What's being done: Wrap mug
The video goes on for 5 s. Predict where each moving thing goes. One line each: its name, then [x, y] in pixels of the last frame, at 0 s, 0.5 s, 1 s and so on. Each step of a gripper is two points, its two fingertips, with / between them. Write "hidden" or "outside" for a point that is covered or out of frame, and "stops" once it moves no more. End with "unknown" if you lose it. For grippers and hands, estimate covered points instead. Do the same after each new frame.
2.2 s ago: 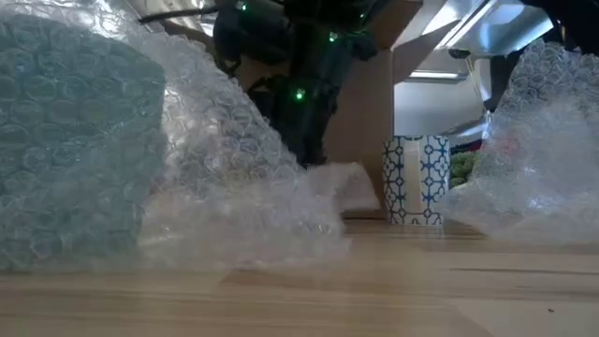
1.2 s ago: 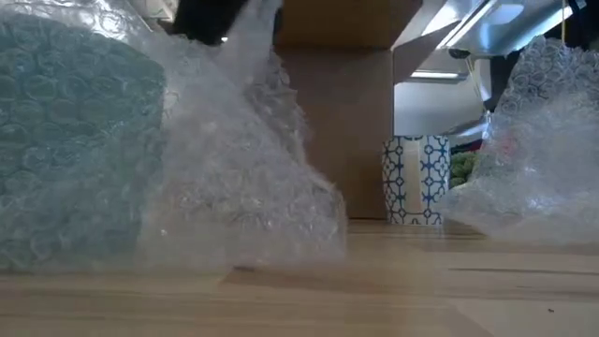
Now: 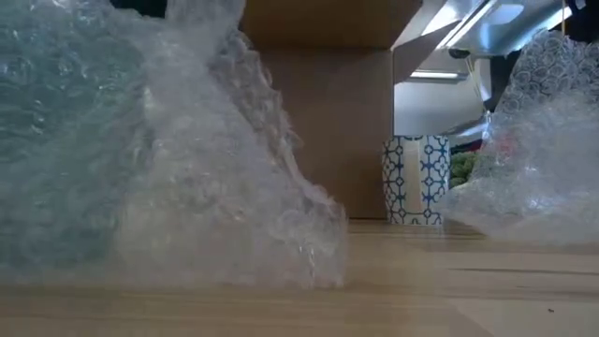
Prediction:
clear bubble wrap sheet: [140, 146] [144, 149] [148, 152] [150, 154] [150, 154] [152, 155] [168, 157] [174, 156] [179, 154] stops
right gripper: [145, 36]/[156, 36] [147, 30]/[158, 30] [149, 25]/[160, 25] [152, 24]/[163, 24] [148, 22]/[159, 22] [145, 7]/[156, 7] outside outside outside outside [354, 117]/[376, 124]

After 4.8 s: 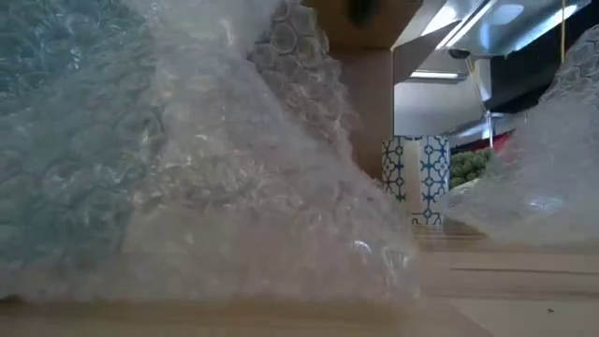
teal mug: [58, 125] [54, 123] [51, 117] [55, 114] [47, 120] [49, 125] [51, 127] [54, 129] [58, 131] [63, 133] [72, 135]
clear bubble wrap sheet: [180, 152] [155, 138] [102, 116] [93, 118] [126, 126] [136, 126] [138, 126] [140, 126] [150, 129] [158, 135] [156, 147]
right gripper: outside [308, 97]/[331, 103] [209, 65]/[228, 69] [169, 58]/[185, 62] [183, 51]/[201, 51] [197, 39]/[215, 39] [204, 35]/[223, 35] [212, 31]/[231, 31] [220, 28]/[239, 28] [220, 24]/[239, 24] [201, 23]/[223, 23]

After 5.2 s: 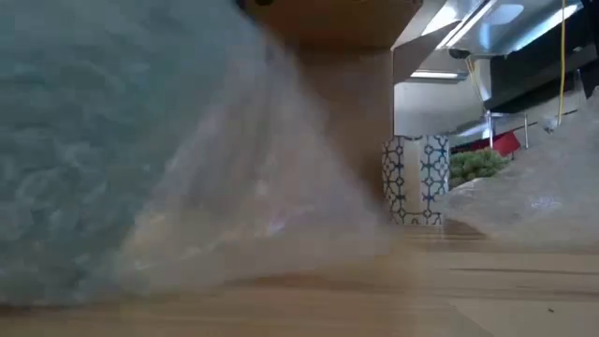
teal mug: [77, 137] [88, 140] [96, 143] [100, 143] [105, 142] [105, 142] [105, 142] [109, 144] [115, 147] [122, 150] [120, 150]
right gripper: [192, 23]/[215, 23] outside outside [227, 40]/[250, 41] [223, 39]/[247, 39] [220, 32]/[244, 32] [217, 26]/[240, 26] outside outside outside outside

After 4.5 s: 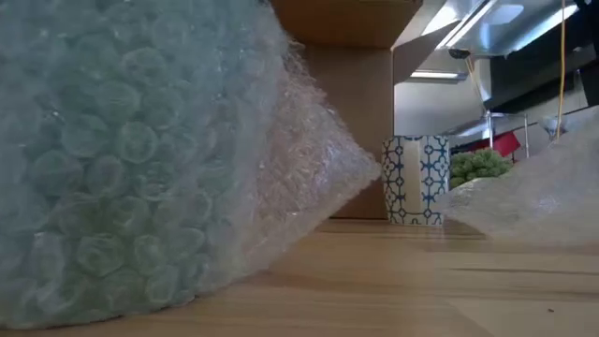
teal mug: [122, 150] [120, 150] [118, 150] [130, 142] [153, 135] [162, 143] [165, 146] [162, 146] [155, 146] stops
clear bubble wrap sheet: [154, 154] [154, 153] [153, 153] [157, 148] [164, 143] [165, 148] [169, 150] [170, 150] [166, 150] stops
right gripper: outside outside outside outside [260, 30]/[287, 30] [260, 29]/[286, 27] outside outside [262, 26]/[286, 23] [292, 53]/[313, 52] [318, 120]/[335, 127]

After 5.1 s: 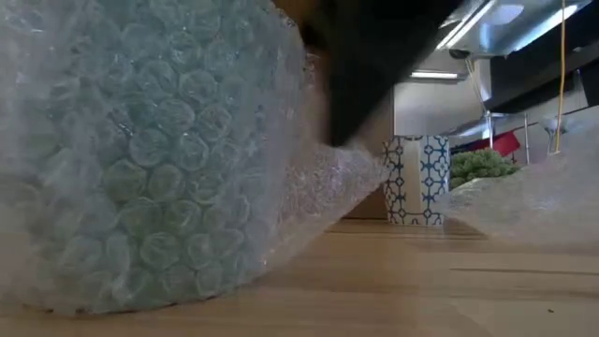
teal mug: [152, 146] [56, 142] [56, 142] [56, 142] [73, 142] [77, 142] [77, 138] [74, 139] [75, 142] [86, 145] [93, 145]
clear bubble wrap sheet: [164, 151] [110, 150] [109, 150] [109, 150] [127, 148] [130, 148] [129, 144] [127, 144] [128, 147] [146, 149] [157, 149]
right gripper: [323, 136]/[339, 144] [152, 116]/[168, 128] [153, 118]/[170, 131] [155, 120]/[171, 133] [215, 82]/[229, 95] [152, 37]/[169, 49] [130, 32]/[149, 43] [109, 20]/[127, 30] [117, 30]/[136, 40] [144, 24]/[165, 34] [158, 15]/[180, 24]

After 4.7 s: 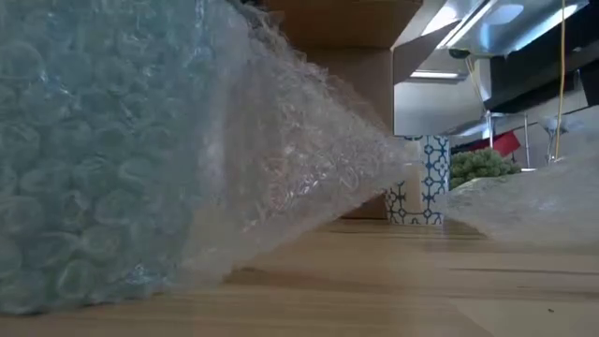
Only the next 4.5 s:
teal mug: [92, 146] [93, 144] [94, 142] [96, 140] [97, 140] [98, 140] [100, 140] [103, 140] [105, 140] [135, 131]
right gripper: [154, 13]/[176, 22] [161, 16]/[183, 25] [168, 18]/[189, 28] [173, 21]/[195, 30] outside outside outside outside [298, 58]/[306, 66] [283, 90]/[303, 97]

